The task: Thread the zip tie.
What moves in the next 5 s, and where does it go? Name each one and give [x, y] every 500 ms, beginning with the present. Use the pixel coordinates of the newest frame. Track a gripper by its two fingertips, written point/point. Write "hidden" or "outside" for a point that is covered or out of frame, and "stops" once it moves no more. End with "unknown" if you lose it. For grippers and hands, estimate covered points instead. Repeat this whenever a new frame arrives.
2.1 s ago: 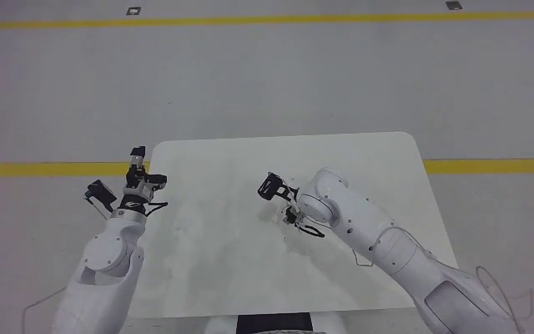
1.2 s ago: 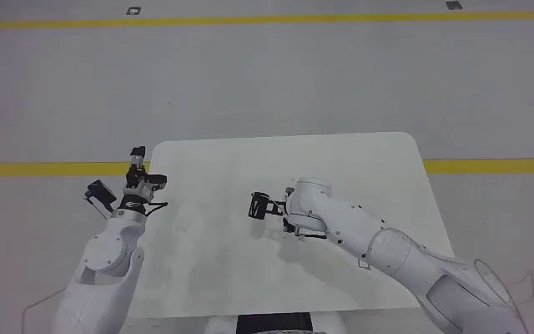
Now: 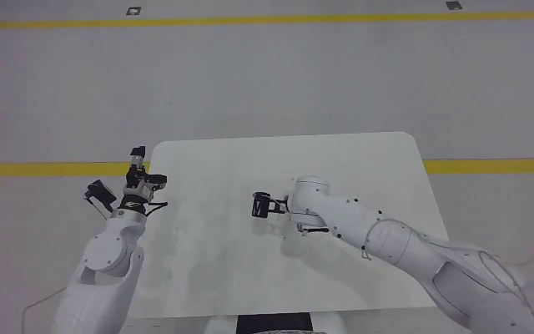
robot's right gripper: [291, 210]/[292, 205] [290, 214]/[291, 206] [290, 210]/[291, 205] [289, 214]/[291, 205] [289, 210]/[289, 209] [291, 210]/[291, 209] [290, 219]/[290, 218] [289, 217]/[289, 216] [288, 217]/[288, 216] [284, 219]/[284, 219] [281, 225]/[281, 224]

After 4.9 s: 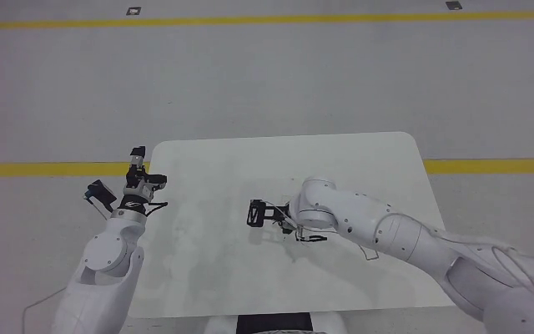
straight black zip tie: hidden hidden hidden hidden hidden [278, 223] [278, 220] [279, 217] [281, 214] [284, 208] [288, 208]
robot's right gripper: [280, 223]/[281, 223] [282, 229]/[282, 228] [281, 231]/[281, 230] [281, 232]/[281, 232] [281, 233]/[281, 233] [279, 231]/[279, 231] [278, 228]/[278, 228] [280, 223]/[280, 223] [281, 218]/[281, 217] [286, 210]/[286, 210] [292, 207]/[292, 207]

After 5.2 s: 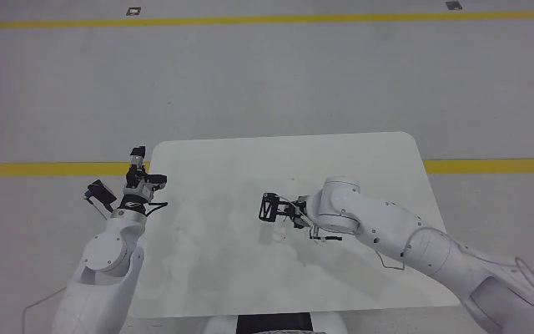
straight black zip tie: [290, 210] [281, 217] [277, 215] [269, 207] [265, 205] [260, 192] [254, 172] [247, 151] [242, 143] [237, 139] [230, 142]
robot's left gripper: [159, 178]/[140, 148] [159, 178]/[140, 148] [159, 178]/[140, 148] [159, 178]/[140, 148] [159, 178]/[140, 148] [159, 178]/[140, 148] [159, 178]/[140, 148] [165, 177]/[148, 150] [172, 178]/[156, 154] [180, 179]/[164, 156] [185, 178]/[167, 156]
robot's right gripper: [290, 215]/[291, 215] [283, 225]/[284, 224] [281, 224]/[281, 224] [268, 209]/[268, 208] [261, 203]/[261, 203] [257, 180]/[257, 180] [249, 155]/[249, 155] [248, 147]/[248, 147] [242, 137]/[243, 137] [239, 136]/[239, 136] [231, 135]/[231, 135]

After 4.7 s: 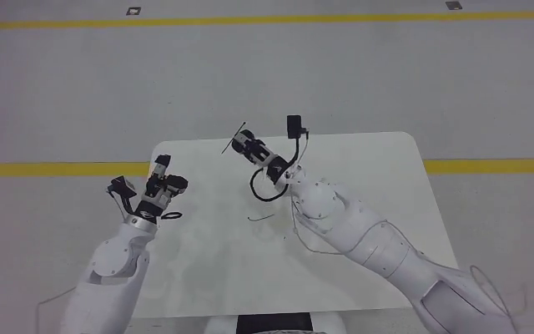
straight black zip tie: [234, 138] [228, 145] [224, 150] [221, 160] [218, 164] [216, 169] [214, 169] [212, 174] [204, 178] [189, 182] [183, 187]
robot's left gripper: [181, 180]/[165, 157] [184, 178]/[167, 156] [200, 181]/[182, 163] [208, 184]/[191, 166] [208, 183]/[193, 165] [210, 174]/[206, 168] [209, 172]/[209, 172] [208, 176]/[208, 176] [192, 181]/[192, 180] [174, 184]/[174, 184] [174, 192]/[174, 192]
robot's right gripper: [235, 134]/[236, 134] [231, 135]/[231, 135] [227, 146]/[227, 146] [223, 156]/[223, 156] [220, 163]/[220, 163] [217, 166]/[217, 166] [217, 166]/[218, 166] [215, 158]/[226, 174] [212, 175]/[230, 193] [220, 162]/[227, 190] [216, 157]/[220, 191]

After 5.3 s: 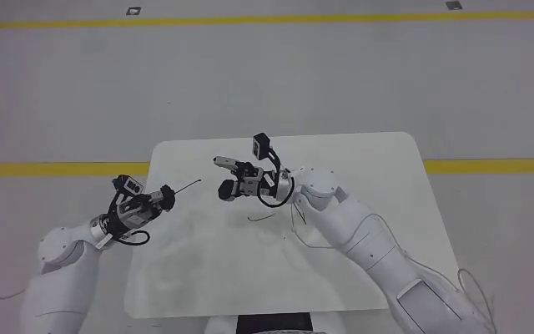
straight black zip tie: [184, 188] [186, 188] [199, 184] [201, 183] [201, 183] [201, 183] [201, 182] [201, 180] [195, 181] stops
robot's left gripper: [174, 192]/[174, 192] [176, 191]/[176, 191] [190, 187]/[190, 186] [190, 187]/[190, 186] [190, 187]/[190, 186] [190, 187]/[190, 186] [190, 187]/[190, 186] [196, 188]/[184, 176] [201, 194]/[173, 170] [201, 194]/[173, 170] [206, 197]/[176, 175]
robot's right gripper: [216, 157]/[220, 191] [216, 157]/[220, 191] [217, 158]/[221, 192] [218, 153]/[220, 185] [210, 170]/[212, 181] [211, 175]/[212, 180] [212, 177]/[212, 177] [210, 174]/[210, 175] [206, 174]/[206, 175] stops

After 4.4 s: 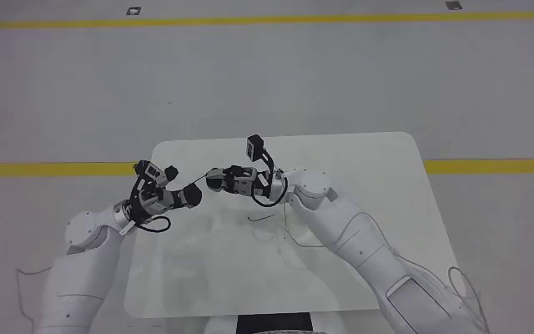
straight black zip tie: [195, 181] [196, 183] [197, 186] [197, 188] [195, 189] [195, 190] [194, 190] [194, 190] [194, 189] [192, 188] [182, 185]
robot's left gripper: [201, 194]/[173, 170] [206, 197]/[176, 175] [207, 195]/[179, 173] [207, 190]/[194, 177] [205, 188]/[199, 182] [203, 187]/[201, 185] [203, 187]/[201, 185] [202, 186]/[202, 186] [202, 185]/[201, 185] [201, 184]/[201, 184] [190, 184]/[189, 183]
robot's right gripper: [206, 174]/[206, 175] [206, 177]/[206, 178] [209, 180]/[209, 180] [208, 183]/[208, 183] [207, 183]/[207, 184] [207, 185]/[207, 185] [204, 187]/[204, 188] [205, 185]/[205, 186] [223, 159]/[227, 181] [235, 152]/[241, 182] [238, 176]/[264, 195]

